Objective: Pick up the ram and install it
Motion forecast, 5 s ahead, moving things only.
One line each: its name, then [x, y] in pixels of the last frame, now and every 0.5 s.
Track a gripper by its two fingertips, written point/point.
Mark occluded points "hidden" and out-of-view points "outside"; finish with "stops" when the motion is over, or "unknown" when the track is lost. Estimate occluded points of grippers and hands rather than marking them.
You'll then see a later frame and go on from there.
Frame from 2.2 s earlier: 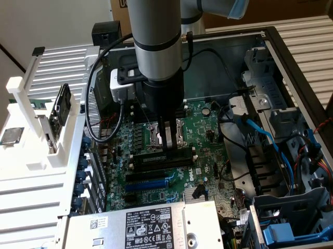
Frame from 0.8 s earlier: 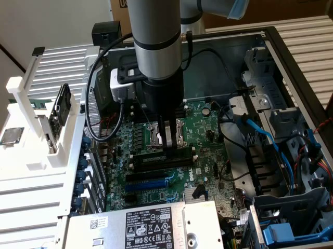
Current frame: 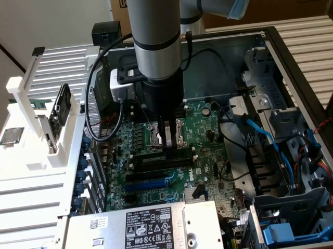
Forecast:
black robot gripper: [170, 158]/[169, 155] [170, 158]/[169, 155] [170, 159]/[169, 156] [170, 160]/[169, 157] [170, 161]/[169, 156] [170, 162]/[169, 155] [170, 163]/[169, 153] [169, 160]/[167, 150] [168, 157]/[166, 147] [167, 154]/[165, 144] [166, 151]/[164, 142]

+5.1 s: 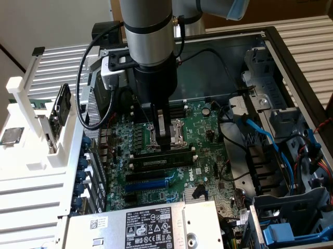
black robot gripper: [165, 150]/[164, 141] [165, 150]/[164, 142] [165, 148]/[164, 144] [165, 148]/[164, 145] [165, 148]/[164, 146] [165, 149]/[164, 146] [164, 150]/[164, 147] [164, 151]/[163, 148] [164, 152]/[164, 149] stops

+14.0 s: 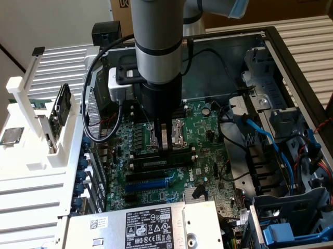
black robot gripper: [164, 157]/[163, 155] [164, 157]/[163, 155] [164, 157]/[163, 155] [163, 158]/[163, 155] [163, 158]/[163, 155] [163, 158]/[163, 156] [163, 157]/[163, 155] [163, 155]/[163, 152] [163, 149]/[162, 146] stops

